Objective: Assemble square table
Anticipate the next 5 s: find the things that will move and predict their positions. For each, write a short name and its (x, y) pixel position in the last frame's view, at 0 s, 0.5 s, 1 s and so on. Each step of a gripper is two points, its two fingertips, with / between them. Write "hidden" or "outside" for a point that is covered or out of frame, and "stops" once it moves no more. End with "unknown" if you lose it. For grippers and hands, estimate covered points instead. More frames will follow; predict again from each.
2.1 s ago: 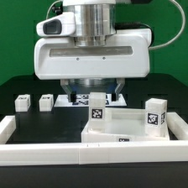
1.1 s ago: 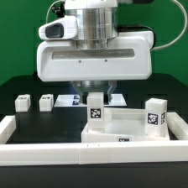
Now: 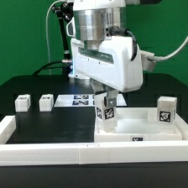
white table leg: (106, 113) (107, 113) (108, 113) (109, 113) (109, 113) (109, 113) (109, 113) (111, 113) stops
gripper: (101, 101)/(108, 105) (99, 100)/(112, 106) (92, 101)/(122, 105) (93, 103)/(127, 103) (91, 105)/(125, 102) (100, 104)/(115, 103) (101, 103)/(116, 103) (103, 103)/(115, 105) (105, 102)/(112, 106) (105, 101)/(113, 107) (99, 101)/(123, 108)

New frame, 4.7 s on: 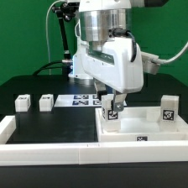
gripper: (103, 100)/(116, 109) (99, 102)/(126, 107) (98, 103)/(131, 105) (93, 106)/(127, 103) (101, 106)/(119, 104) (103, 105)/(118, 105) (104, 104)/(117, 106) (106, 104)/(113, 108) (102, 102)/(119, 110) (96, 104)/(126, 108) (97, 106)/(131, 106)

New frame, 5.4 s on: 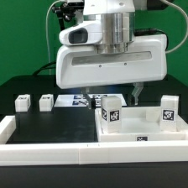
gripper: (95, 108)/(128, 104) (100, 108)/(120, 105) (102, 107)/(117, 106) (102, 106)/(116, 107) (106, 105)/(114, 109) (107, 105)/(114, 110) (101, 104)/(124, 111) (98, 106)/(131, 108) (97, 108)/(131, 106) (94, 110)/(127, 105) (103, 109)/(118, 107)

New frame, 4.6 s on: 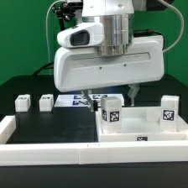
white table leg: (111, 115) (112, 115) (111, 115) (111, 115) (111, 115) (112, 115) (112, 115) (112, 115) (112, 115) (111, 115) (107, 115)
white table leg: (169, 113) (169, 113) (169, 113) (169, 113) (169, 113) (169, 113) (169, 113) (169, 113) (169, 113) (168, 114) (166, 116)
gripper: (97, 110)/(124, 106) (103, 109)/(118, 107) (103, 107)/(118, 108) (105, 106)/(115, 110) (107, 106)/(113, 110) (101, 104)/(121, 112) (96, 106)/(128, 109) (96, 108)/(130, 107) (93, 110)/(126, 106) (101, 109)/(117, 107) (101, 108)/(117, 108)

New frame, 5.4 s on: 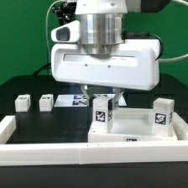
gripper: (96, 107)/(110, 108) (89, 106)/(111, 110) (89, 101)/(122, 103) (89, 99)/(122, 100) (87, 97)/(119, 97) (80, 105)/(111, 106) (78, 105)/(109, 107) (74, 110)/(104, 111) (74, 110)/(104, 111) (73, 111)/(102, 112) (70, 113)/(99, 113)

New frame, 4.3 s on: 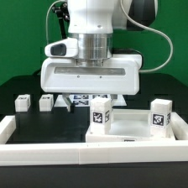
white square tabletop: (130, 128) (130, 128) (130, 128) (130, 128) (130, 128) (130, 128) (124, 128) (124, 128) (122, 124) (117, 120) (107, 118)
white table leg: (100, 116) (100, 116) (100, 116) (100, 116) (100, 116) (100, 116) (94, 116) (94, 116) (101, 114) (106, 112) (114, 108)
white table leg: (161, 118) (161, 118) (161, 118) (161, 118) (161, 118) (160, 118) (154, 118) (154, 118) (155, 111) (152, 105) (141, 98)
gripper: (74, 112)/(104, 113) (67, 112)/(97, 112) (71, 112)/(100, 113) (76, 115)/(105, 115) (74, 120)/(103, 120) (82, 122)/(96, 122) (88, 122)/(90, 122) (88, 122)/(90, 122) (81, 122)/(84, 122) (79, 123)/(82, 122) (78, 123)/(80, 122)

